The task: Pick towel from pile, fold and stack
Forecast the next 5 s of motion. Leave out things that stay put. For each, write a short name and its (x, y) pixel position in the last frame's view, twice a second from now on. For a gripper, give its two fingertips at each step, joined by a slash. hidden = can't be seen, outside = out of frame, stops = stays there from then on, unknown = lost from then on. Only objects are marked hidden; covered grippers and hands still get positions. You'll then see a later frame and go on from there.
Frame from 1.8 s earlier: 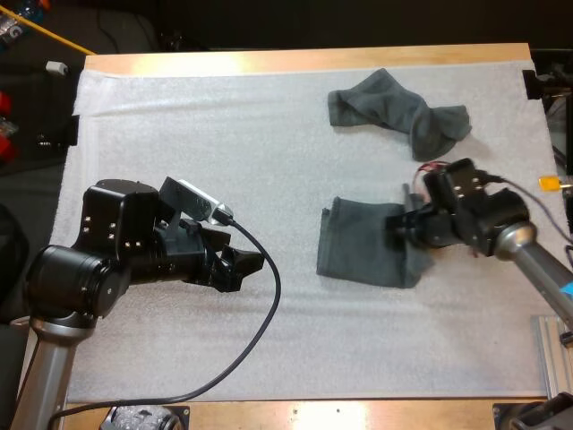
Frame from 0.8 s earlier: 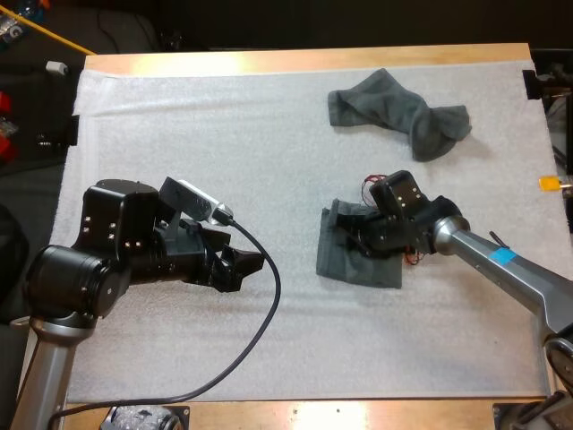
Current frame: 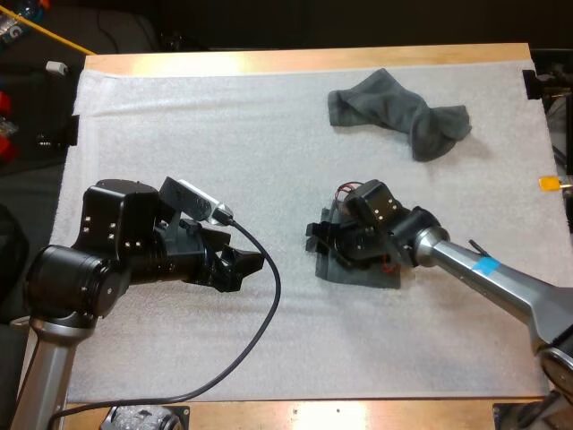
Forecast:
dark gray towel: (358, 245) (357, 245) (358, 245) (358, 245) (358, 245) (358, 245) (358, 245) (361, 245) (321, 242) (251, 241) (181, 242)
robot's left gripper: (233, 243)/(265, 255) (233, 243)/(265, 255) (234, 238)/(266, 251) (240, 244)/(271, 255) (262, 229)/(294, 231) (316, 242)/(349, 242) (322, 245)/(355, 242) (343, 259)/(369, 256) (318, 254)/(320, 254) (211, 241)/(213, 242) (146, 246)/(148, 246)
robot's right gripper: (312, 245)/(341, 245) (311, 240)/(341, 238) (357, 244)/(392, 233) (398, 264)/(435, 248) (419, 274)/(456, 256) (426, 287)/(463, 270) (426, 287)/(463, 270) (426, 287)/(463, 270) (426, 287)/(463, 270) (425, 288)/(463, 271) (419, 296)/(454, 277)

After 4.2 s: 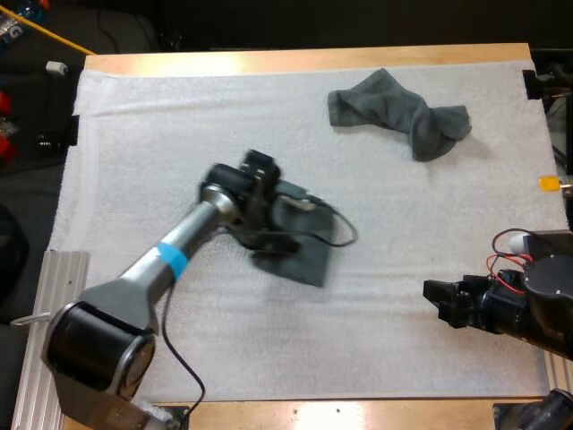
dark gray towel: (293, 240) (223, 241) (153, 243) (150, 244) stops
robot's left gripper: (270, 244)/(272, 245) (180, 243)/(182, 243) (130, 249)/(132, 249) (98, 245)/(133, 238) (123, 214)/(155, 202) (143, 210)/(174, 199) (148, 217)/(178, 207) (139, 219)/(171, 209) (146, 259)/(178, 249) (141, 237)/(173, 226) (169, 232)/(205, 231)
robot's right gripper: (426, 287)/(463, 270) (420, 295)/(455, 277) (419, 296)/(454, 277) (419, 296)/(454, 277) (419, 297)/(453, 278) (419, 297)/(453, 278) (419, 296)/(453, 278) (419, 296)/(453, 278) (419, 296)/(453, 278) (419, 296)/(453, 278) (422, 284)/(458, 266)

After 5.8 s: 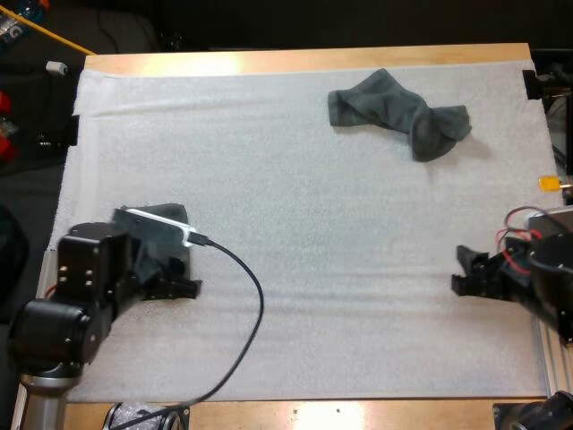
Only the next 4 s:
robot's left gripper: (140, 249)/(182, 252) (102, 259)/(147, 255) (89, 294)/(137, 291) (81, 347)/(131, 346) (91, 378)/(139, 377) (102, 348)/(148, 348) (115, 321)/(158, 321) (116, 315)/(159, 315) (118, 308)/(161, 309)
robot's right gripper: (467, 251)/(512, 232) (508, 246)/(557, 232) (540, 269)/outside (567, 323)/outside outside (571, 328)/outside (538, 305)/outside (523, 305)/outside (522, 306)/(571, 297)

